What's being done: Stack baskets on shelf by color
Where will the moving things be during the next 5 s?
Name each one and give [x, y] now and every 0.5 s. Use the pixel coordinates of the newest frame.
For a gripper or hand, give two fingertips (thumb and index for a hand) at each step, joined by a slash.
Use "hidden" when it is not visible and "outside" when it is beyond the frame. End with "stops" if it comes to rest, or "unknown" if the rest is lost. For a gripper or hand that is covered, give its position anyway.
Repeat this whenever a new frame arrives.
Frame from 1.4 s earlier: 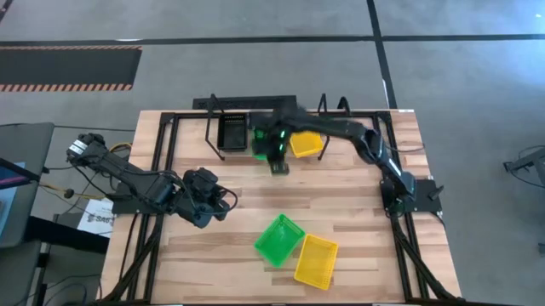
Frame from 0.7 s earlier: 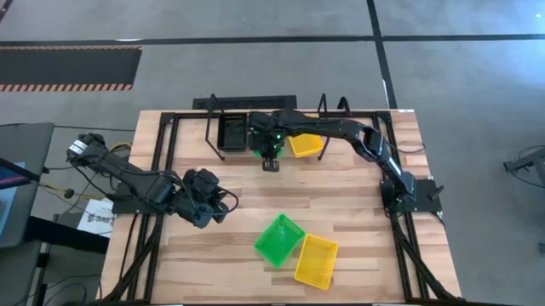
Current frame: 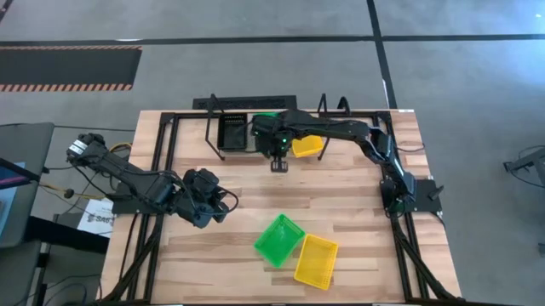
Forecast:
robot's right gripper: [273, 155]/[273, 155] [296, 157]/[296, 157] [306, 169]/[306, 169] [298, 162]/[298, 162] [292, 156]/[292, 156] [316, 169]/[316, 169] [345, 220]/[345, 220] [351, 251]/[353, 251] [333, 252]/[339, 252] [319, 265]/[333, 265] [324, 264]/[338, 265]

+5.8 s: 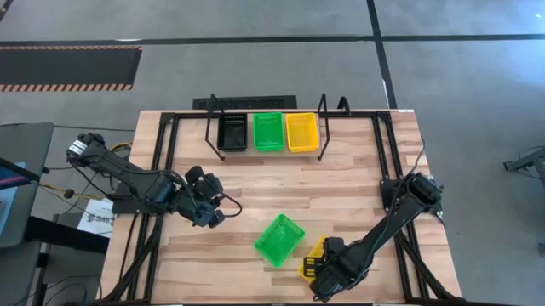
yellow plastic basket: [324, 264] [324, 264] [324, 264] [325, 264] [325, 263] [325, 263] [324, 263] [323, 244] [315, 164] [307, 131] [303, 134]
robot's right gripper: [320, 270]/[335, 271] [340, 274]/[355, 275] [343, 260]/[359, 258] [338, 251]/[349, 242] [336, 247]/[345, 239] [329, 258]/[337, 250] [327, 252]/[333, 246] [331, 232]/[331, 232] [324, 134]/[324, 134] [301, 115]/[301, 115] [293, 125]/[293, 125]

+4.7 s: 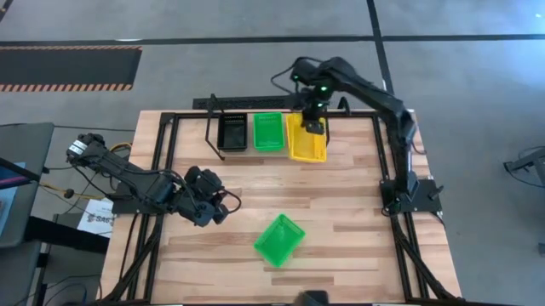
yellow plastic basket: [307, 137] [302, 130] [303, 122] [302, 126] [299, 131] stops
human hand: outside [335, 300]/[343, 291] [338, 289]/[347, 276] [333, 289]/[341, 275] [324, 287]/[329, 274] [322, 286]/[323, 270] outside outside outside outside outside
robot's left gripper: [225, 188]/[228, 192] [225, 186]/[228, 189] [222, 183]/[225, 187] [222, 183]/[225, 186] [222, 183]/[225, 186] [222, 183]/[225, 187] [222, 183]/[225, 186] [218, 181]/[222, 183] [235, 176]/[239, 179] [260, 192]/[263, 195] [273, 214]/[275, 216]
robot's right gripper: [301, 127]/[301, 127] [295, 119]/[295, 119] [296, 110]/[296, 110] [295, 117]/[295, 117] [293, 120]/[293, 120] [292, 116]/[292, 110] [298, 114]/[299, 106] [305, 134]/[307, 128] [321, 141]/[325, 135] [349, 146]/[351, 139] [360, 143]/[361, 136]

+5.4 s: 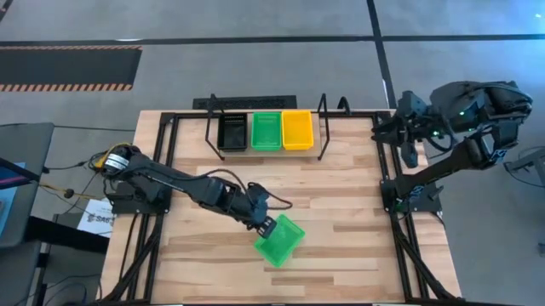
green plastic basket: [279, 240] [279, 240] [279, 240] [279, 240] [279, 240] [279, 240] [292, 225] [286, 184] [279, 140] [273, 123] [269, 126]
robot's left gripper: [268, 219]/[268, 219] [263, 236]/[263, 236] [274, 227]/[274, 227] [268, 222]/[270, 223] [266, 223]/[272, 229] [268, 231]/[274, 237] [280, 220]/[280, 220] [271, 138]/[271, 138] [258, 118]/[258, 118] [261, 129]/[261, 129] [253, 128]/[253, 128]

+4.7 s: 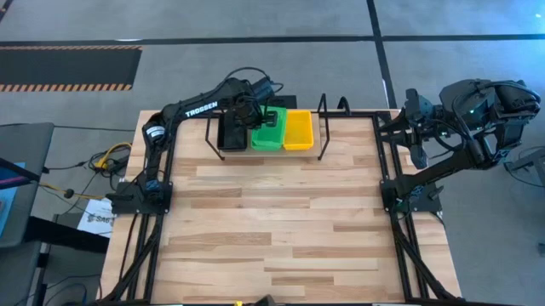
robot's left gripper: [257, 130]/[257, 130] [254, 128]/[254, 128] [256, 130]/[256, 130] [255, 129]/[257, 129] [258, 117]/[266, 118] [255, 119]/[263, 123] [257, 142]/[262, 151] [262, 163]/[262, 163] [271, 154]/[271, 154] [269, 169]/[269, 169] [269, 157]/[269, 157]
robot's right gripper: [376, 140]/[376, 131] [376, 140]/[376, 131] [376, 140]/[376, 131] [376, 140]/[376, 131] [371, 142]/[371, 133] [371, 142]/[371, 133] [368, 142]/[368, 136] [360, 142]/[360, 141] [355, 144]/[355, 143] stops

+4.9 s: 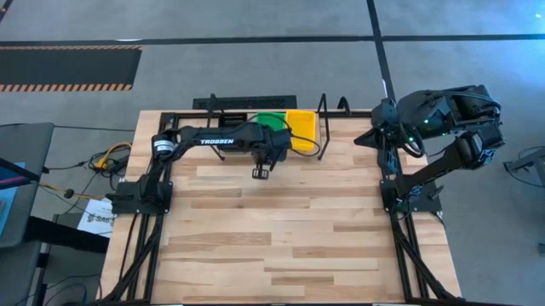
robot's left gripper: [266, 159]/[266, 159] [279, 155]/[279, 155] [278, 147]/[278, 147] [293, 171]/[293, 171] [297, 159]/[297, 159] [296, 161]/[296, 161] [302, 156]/[302, 156] [306, 147]/[306, 147] [309, 156]/[309, 156] [270, 154]/[270, 154] [220, 188]/[220, 188]
robot's right gripper: [355, 144]/[355, 143] [354, 144]/[354, 143] [354, 144]/[354, 143] [354, 144]/[354, 143] [354, 144]/[354, 143] [354, 144]/[354, 143] [354, 144]/[354, 143] [354, 144]/[354, 143] [354, 141]/[354, 141] [401, 128]/[401, 128] [392, 158]/[392, 158]

